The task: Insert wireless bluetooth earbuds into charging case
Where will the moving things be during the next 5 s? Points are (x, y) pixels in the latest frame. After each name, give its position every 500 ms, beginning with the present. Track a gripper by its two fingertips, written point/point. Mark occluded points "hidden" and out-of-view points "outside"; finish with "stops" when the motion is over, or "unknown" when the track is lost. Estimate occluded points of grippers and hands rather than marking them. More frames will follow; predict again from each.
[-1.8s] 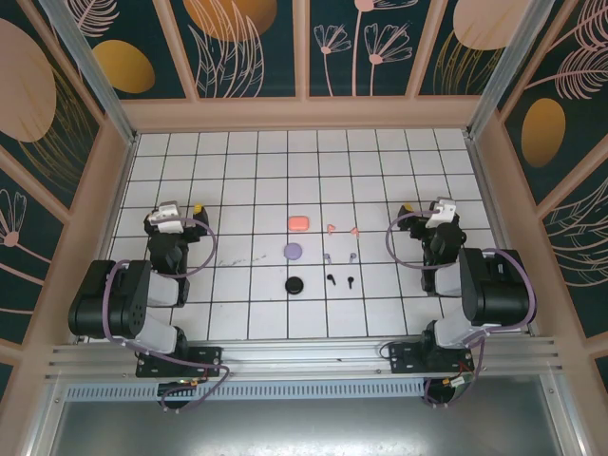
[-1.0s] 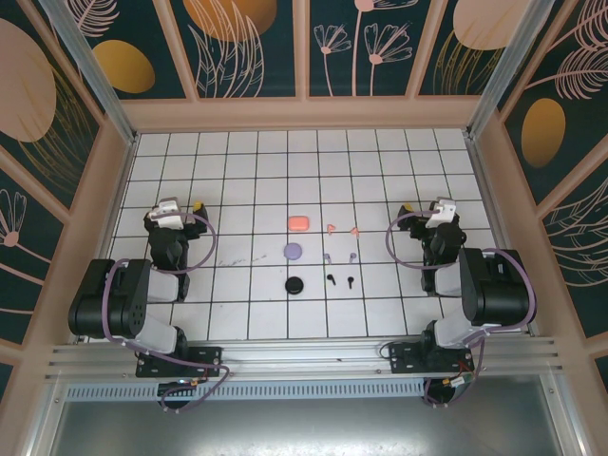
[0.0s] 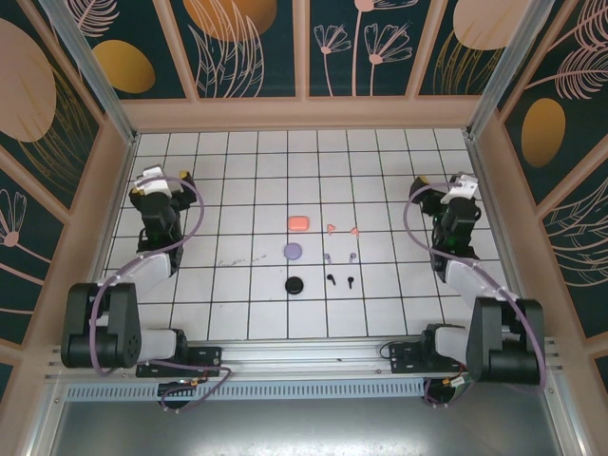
black round charging case: (295, 285) (295, 285) (295, 285) (295, 285) (295, 285) hidden hidden hidden hidden (306, 204) (303, 204)
robot's left gripper: (145, 182)/(180, 172) (175, 188)/(201, 174) (187, 214)/(210, 197) (187, 222)/(210, 203) (188, 224)/(211, 205) (189, 224)/(212, 205) (190, 224)/(213, 205) (195, 224)/(216, 205) (206, 210)/(224, 195) (236, 213)/(252, 208) (277, 212)/(290, 213)
robot's right gripper: (424, 179)/(457, 188) (384, 196)/(411, 202) (307, 256)/(333, 256) (280, 272)/(308, 272) (279, 281)/(306, 282) (281, 282)/(306, 283) (284, 284)/(306, 284) (287, 284)/(303, 284) (286, 245)/(302, 248) (302, 197)/(315, 205) (299, 196)/(309, 207)

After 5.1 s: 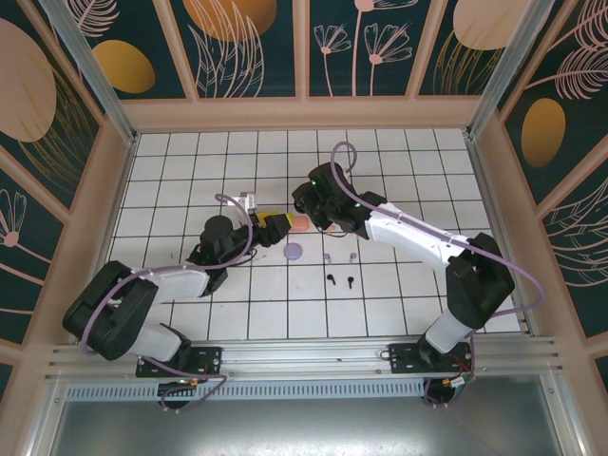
black round charging case: (302, 204) (298, 203) (295, 202) (295, 202) (295, 201) (295, 201) (302, 206) (311, 213) (316, 216) stops
robot's left gripper: (280, 212)/(293, 214) (290, 205)/(298, 207) (293, 206)/(298, 207) (293, 205)/(298, 205) (294, 203)/(297, 204) (294, 203)/(296, 203) (305, 199)/(308, 201) (314, 215)/(316, 217) stops
robot's right gripper: (298, 196)/(308, 207) (292, 197)/(301, 209) (291, 197)/(301, 208) (290, 196)/(300, 208) (290, 195)/(300, 207) (308, 170)/(322, 191) (331, 196)/(351, 197) (322, 211)/(338, 204) (320, 214)/(333, 208) (335, 218)/(348, 215) (333, 219)/(342, 214)

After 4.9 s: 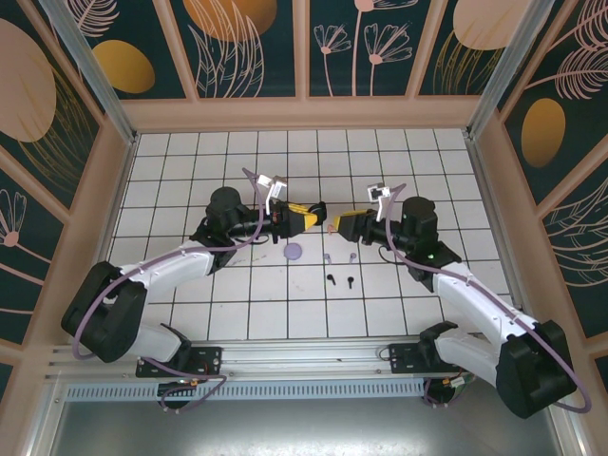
black round charging case: (317, 213) (319, 214) (319, 214) (319, 210) (318, 207) (322, 200) (327, 192) (330, 184) (321, 180) (309, 184) (306, 187)
robot's left gripper: (316, 214)/(317, 216) (318, 215)/(318, 217) (318, 214)/(319, 217) (318, 214)/(319, 216) (315, 209)/(317, 212) (293, 182)/(313, 196) (276, 151)/(306, 169) (289, 159)/(304, 179) (303, 178)/(309, 189) (304, 184)/(308, 193) (304, 187)/(306, 194)
robot's right gripper: (334, 219)/(343, 214) (330, 218)/(337, 214) (327, 217)/(332, 214) (326, 214)/(328, 213) (324, 210)/(325, 209) (328, 186)/(328, 186) (334, 180)/(334, 180) (341, 183)/(342, 182) (327, 176)/(328, 176) (316, 181)/(317, 181) (315, 184)/(315, 183)

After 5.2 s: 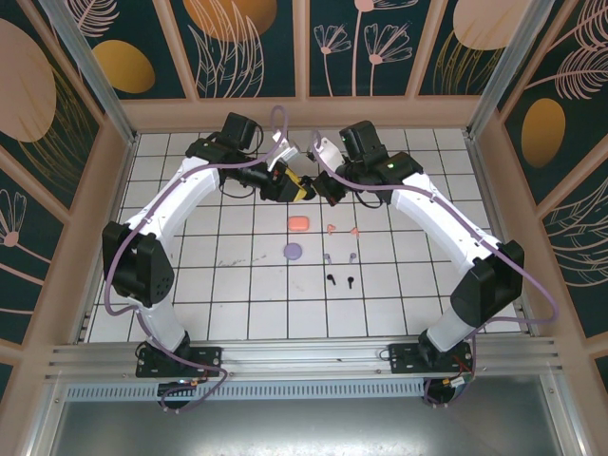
black round charging case: (306, 187) (306, 187) (305, 188) (306, 185) (303, 185) (291, 182) (273, 179) (262, 179) (256, 178) stops
robot's left gripper: (304, 188)/(306, 194) (305, 187)/(308, 197) (306, 186)/(310, 194) (308, 188)/(309, 192) (306, 188)/(308, 191) (293, 184)/(296, 189) (272, 181)/(277, 185) (265, 180)/(270, 186) stops
robot's right gripper: (315, 184)/(315, 183) (315, 183)/(316, 183) (313, 184)/(314, 184) (314, 181)/(315, 181) (315, 179)/(322, 171) (343, 185)/(359, 180) (327, 260)/(341, 256) (327, 276)/(339, 272) (326, 279)/(338, 275) stops

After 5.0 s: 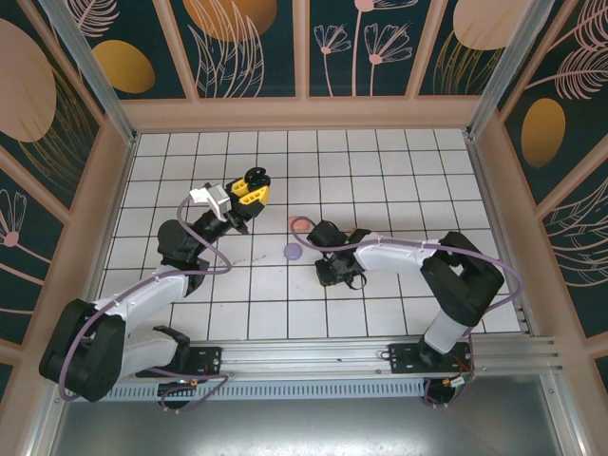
black round charging case: (257, 180) (257, 180) (257, 180) (257, 181) (276, 194) (286, 199) (291, 198) stops
robot's left gripper: (261, 179)/(266, 185) (261, 180)/(265, 186) (261, 180)/(266, 186) (262, 181)/(267, 188) (280, 195)/(284, 202) (293, 202)/(296, 208) (296, 198)/(300, 205) stops
robot's right gripper: (325, 278)/(334, 274) (325, 278)/(332, 275) (326, 277)/(330, 275) (315, 245)/(319, 244) (307, 179)/(312, 177) (301, 179)/(305, 176) (290, 197)/(294, 194) stops

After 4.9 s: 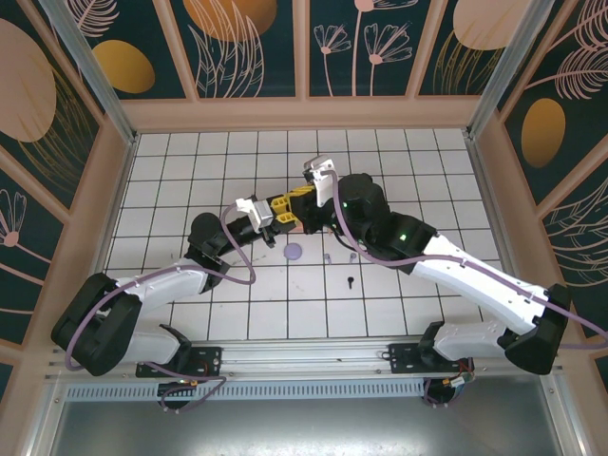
black round charging case: (295, 199) (295, 198) (292, 191) (288, 184) stops
robot's left gripper: (300, 201)/(303, 208) (301, 198)/(304, 205) (298, 190)/(302, 197) (290, 181)/(295, 188) stops
robot's right gripper: (291, 194)/(294, 193) (294, 193)/(296, 191) (292, 170)/(294, 169) (299, 176)/(302, 175) (292, 178)/(294, 177) (290, 177)/(293, 176) (292, 174)/(294, 174) (290, 176)/(291, 176) (291, 179)/(293, 178) (285, 179)/(287, 179) (278, 186)/(290, 181)

